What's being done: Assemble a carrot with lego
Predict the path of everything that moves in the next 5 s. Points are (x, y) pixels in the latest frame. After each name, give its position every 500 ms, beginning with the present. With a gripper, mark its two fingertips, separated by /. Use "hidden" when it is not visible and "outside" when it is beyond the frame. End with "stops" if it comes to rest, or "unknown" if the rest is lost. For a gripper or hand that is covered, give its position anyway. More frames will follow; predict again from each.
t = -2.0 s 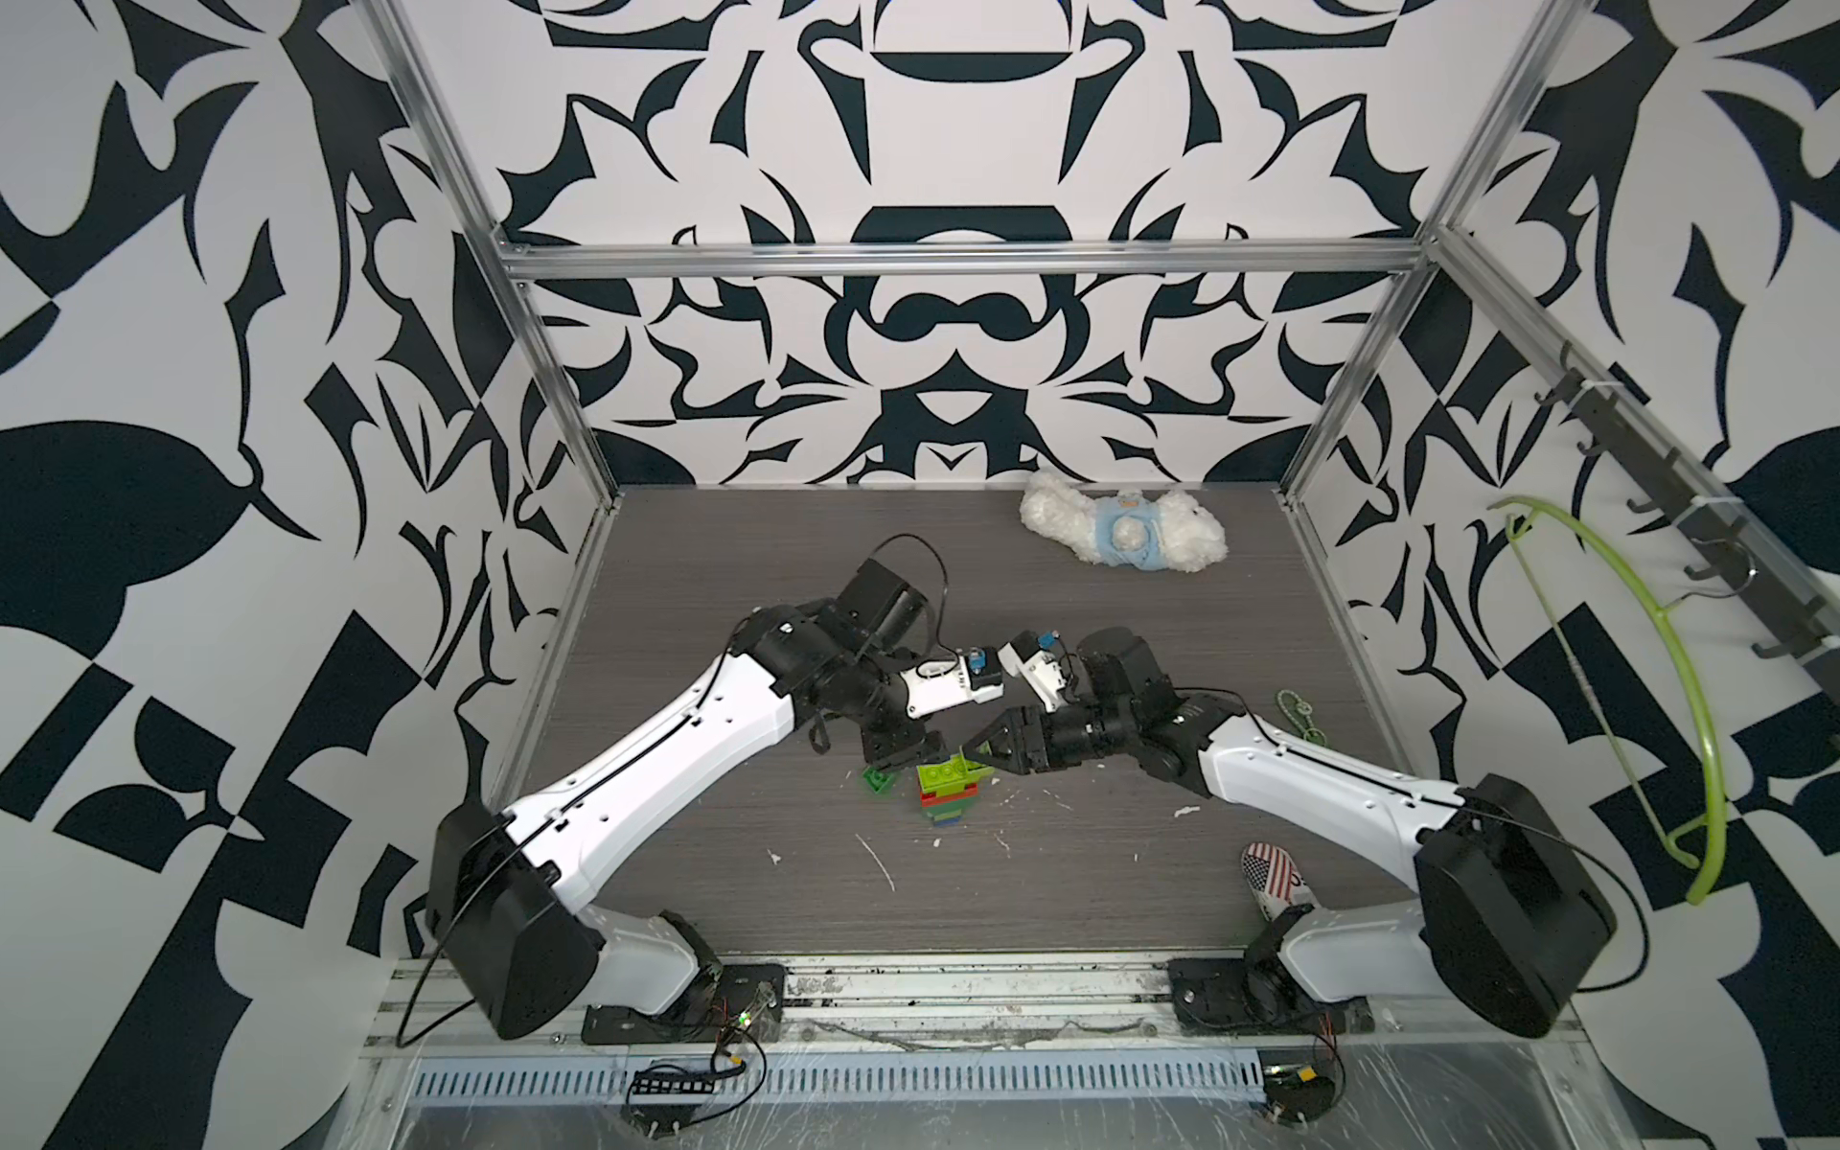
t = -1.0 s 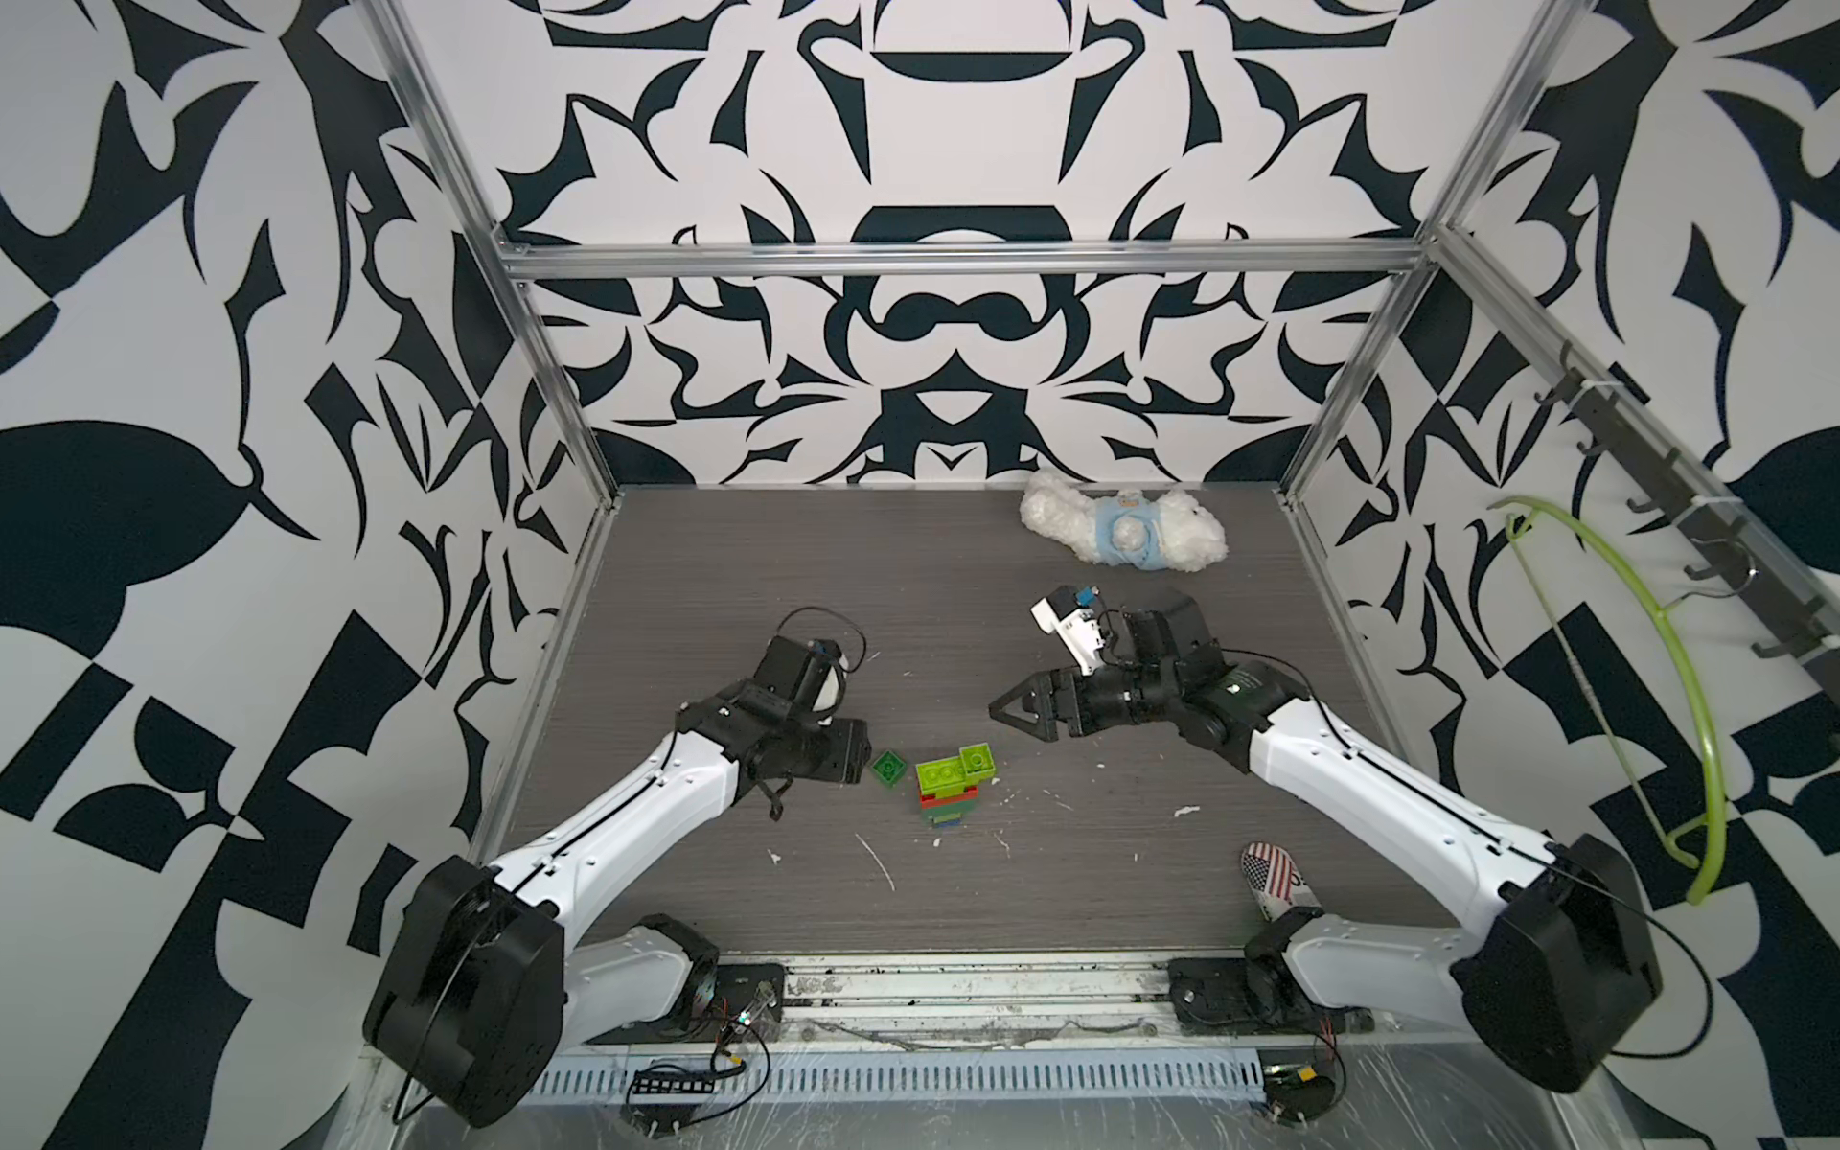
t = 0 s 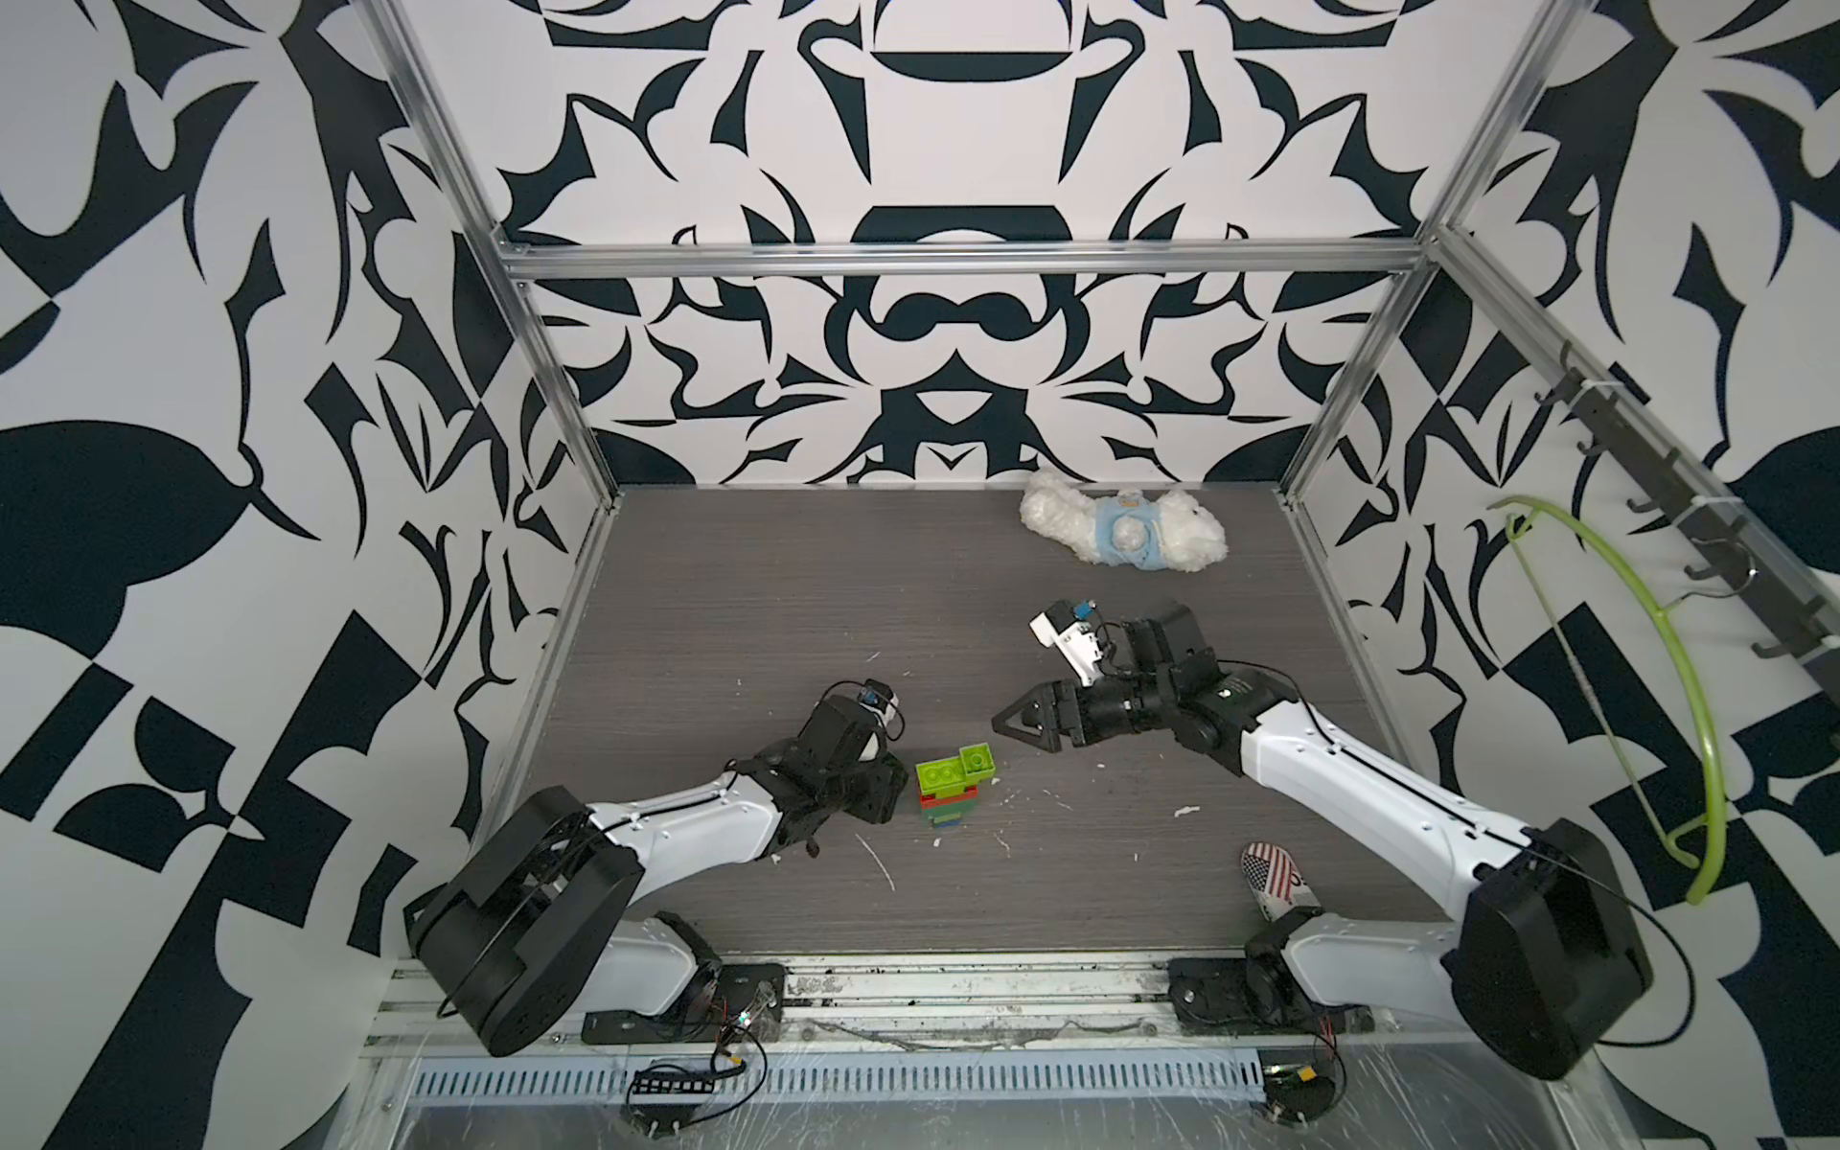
robot's left gripper: (863, 762)/(905, 778) (876, 762)/(898, 772) (872, 709)/(895, 721) (880, 750)/(894, 776) (905, 767)/(914, 795) stops
robot's right gripper: (995, 724)/(1021, 717) (997, 727)/(1022, 720) (996, 730)/(1020, 725) (975, 761)/(998, 757) (969, 764)/(988, 760) stops

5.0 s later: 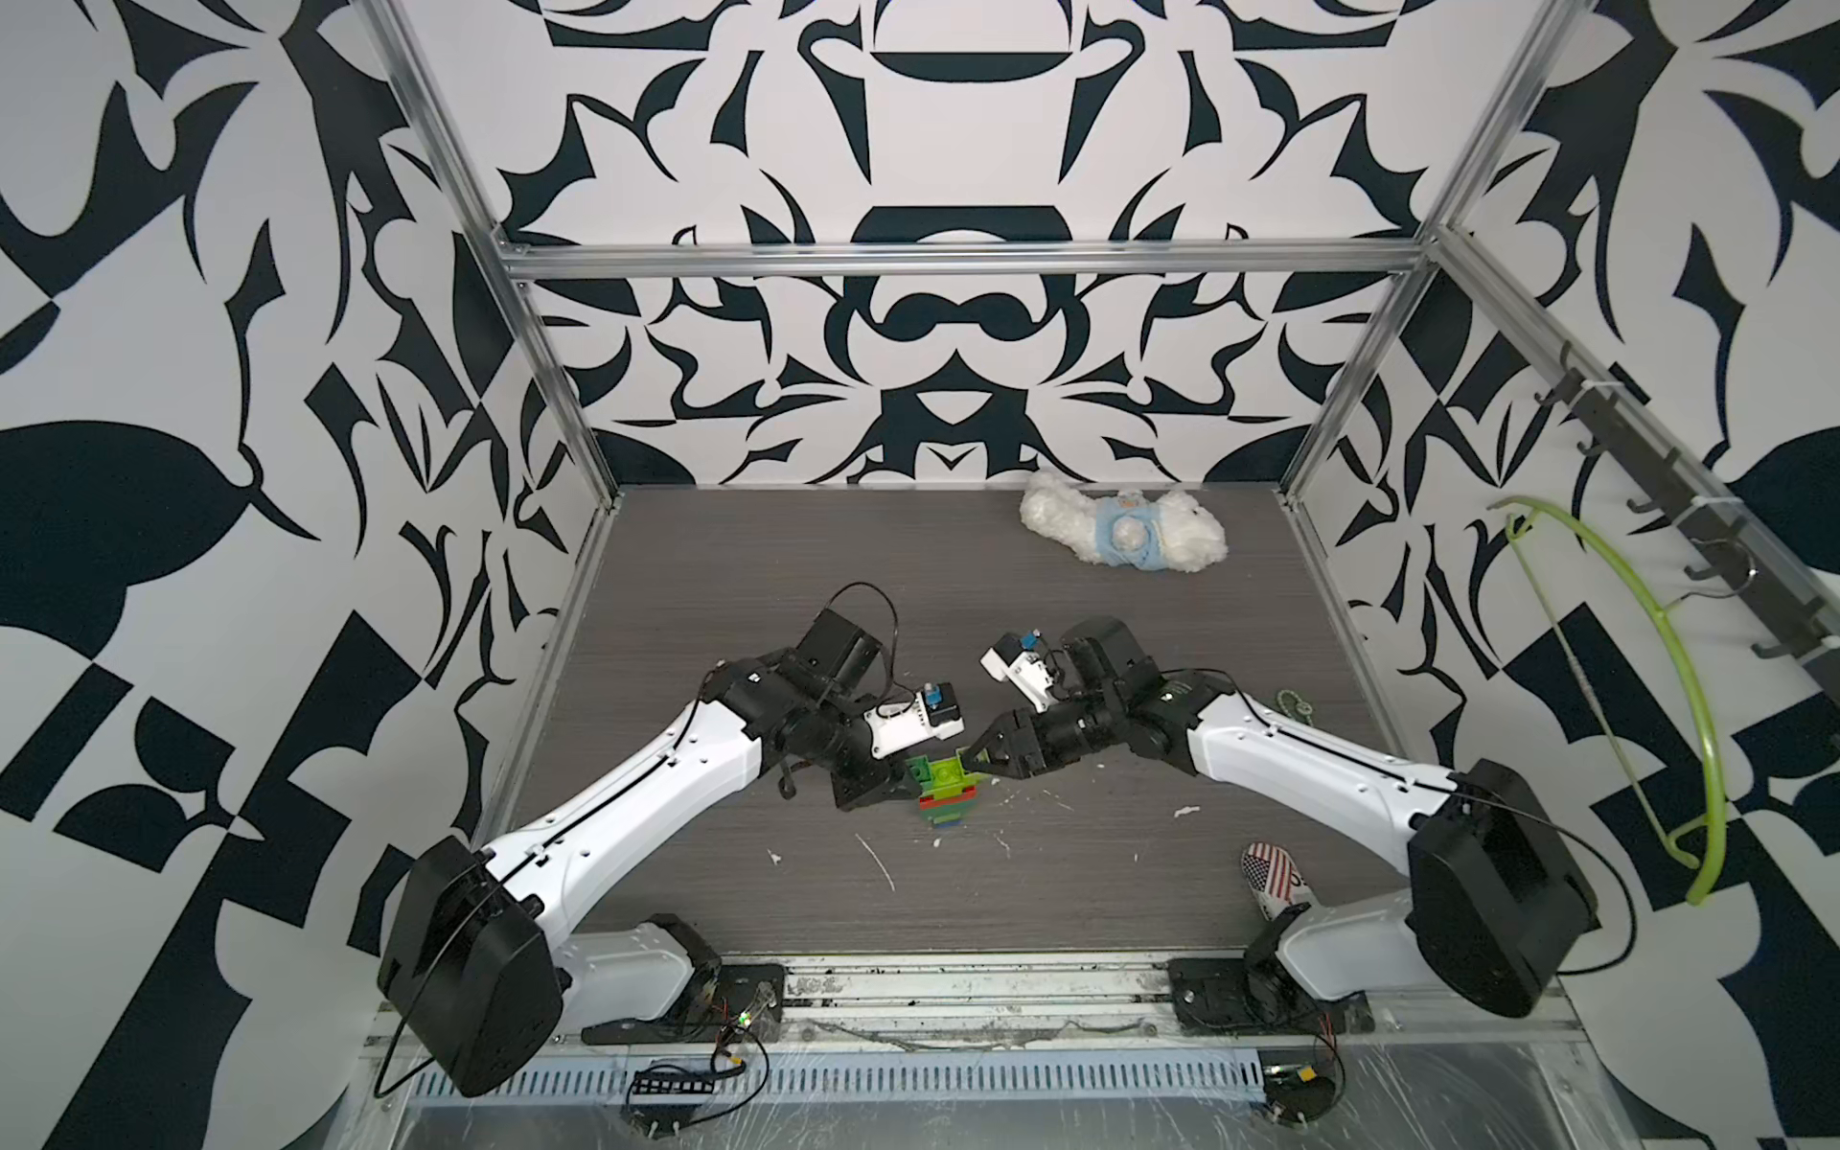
multicolored lego stack: (949, 788) (949, 788) (949, 788) (949, 787) (952, 785) (952, 785) (951, 786) (949, 788) (952, 791) (929, 802) (907, 814)
robot's left gripper: (907, 765)/(914, 792) (907, 765)/(914, 792) (910, 766)/(916, 793) (912, 768)/(918, 794) (914, 764)/(920, 791) (914, 764)/(920, 791) (913, 760)/(921, 792) (911, 742)/(928, 796) (922, 726)/(942, 785) (886, 644)/(923, 689) (875, 632)/(914, 676)
robot's right gripper: (963, 763)/(979, 759) (963, 763)/(979, 759) (963, 763)/(979, 758) (964, 761)/(980, 756) (965, 759)/(982, 754) (966, 759)/(983, 754) (966, 761)/(985, 756) (966, 765)/(987, 759) (962, 759)/(989, 752) (971, 796)/(990, 748) (949, 808)/(964, 755)

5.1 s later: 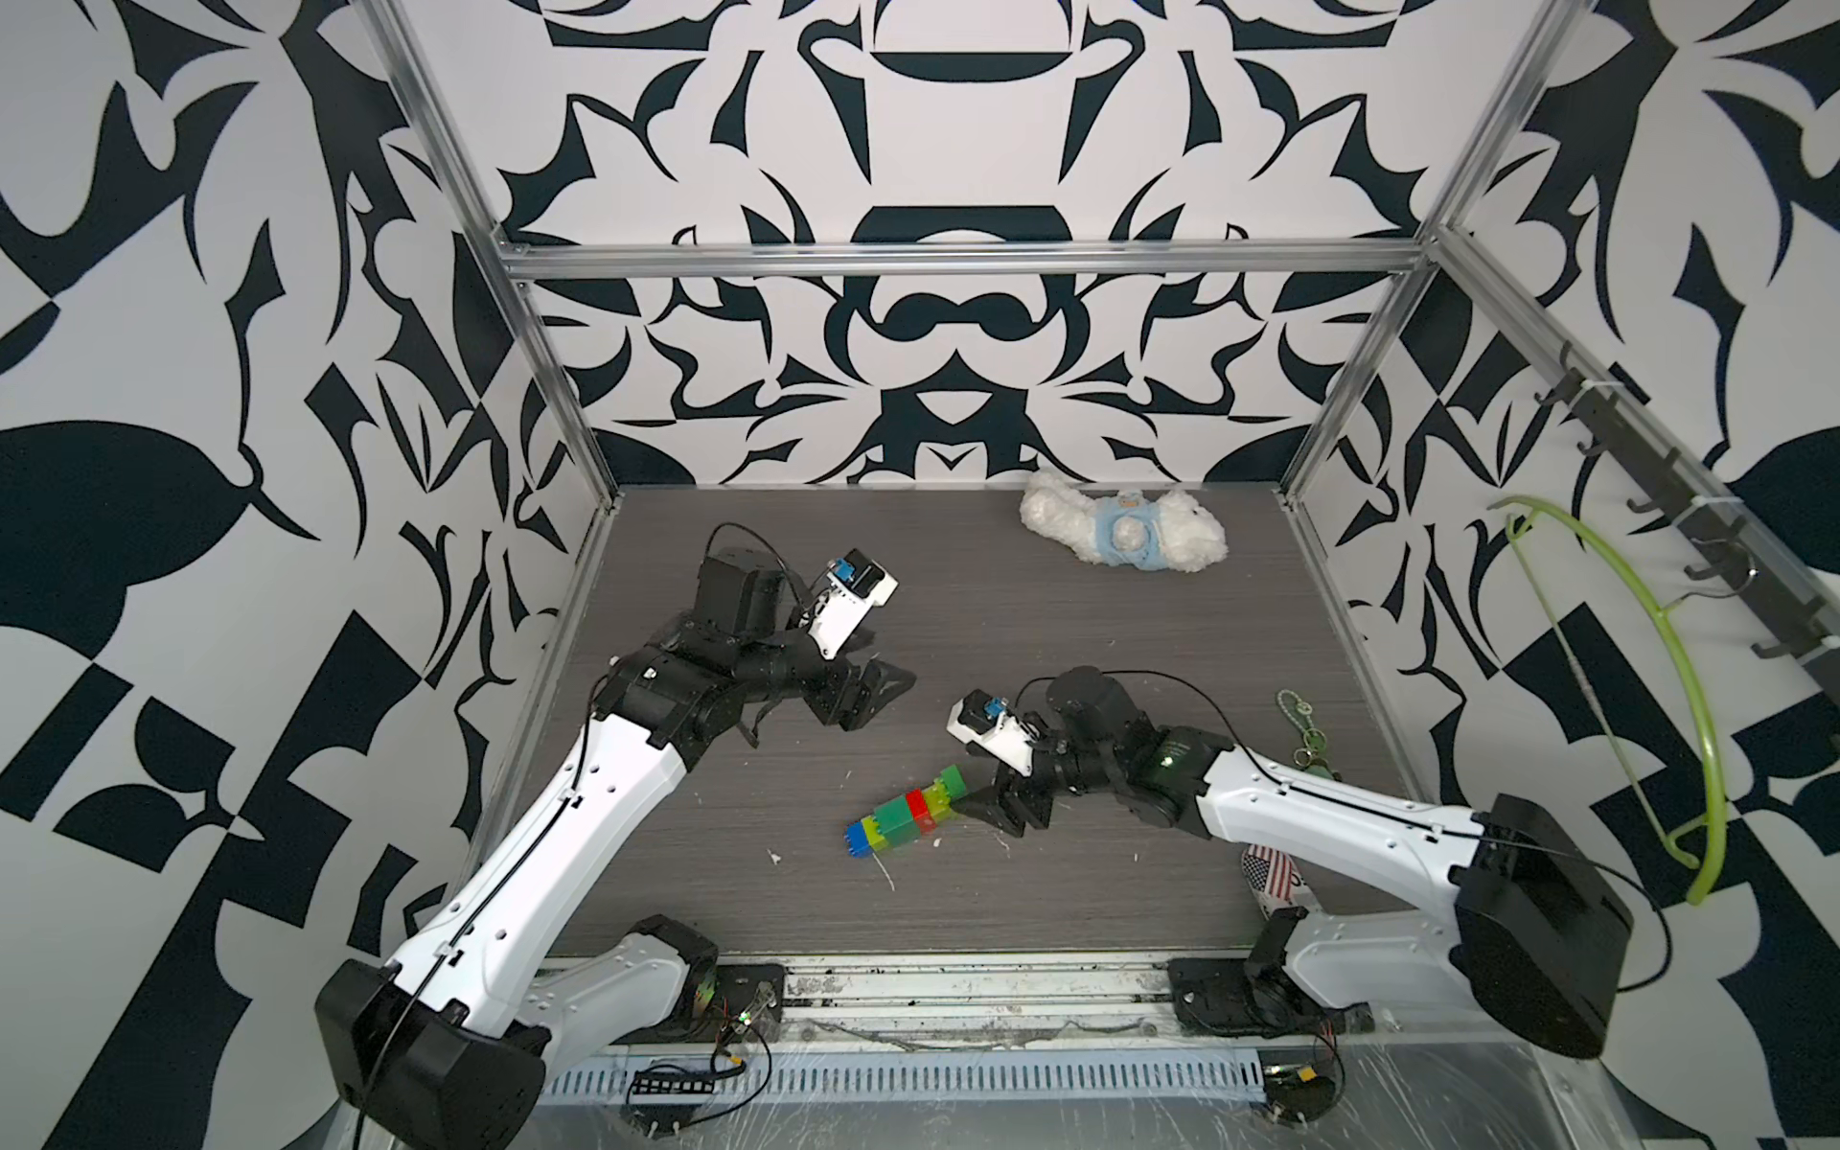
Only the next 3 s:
small green lego brick: (952, 779) (952, 779) (952, 765) (949, 727) (940, 693) stops
multicolored lego stack: (903, 816) (906, 816) (914, 808) (930, 782) (949, 747) stops
robot's left gripper: (871, 637)/(912, 679) (890, 750)/(924, 801) (895, 799)/(914, 831) (912, 765)/(928, 777) (892, 722)/(925, 723) (746, 631)/(817, 638) (697, 657)/(766, 655)
robot's right gripper: (950, 803)/(966, 749) (1034, 688)/(1067, 663) (1034, 701)/(1064, 679) (1032, 705)/(1060, 683) (1037, 702)/(1068, 683) (1155, 674)/(1215, 671) (1177, 671)/(1235, 674)

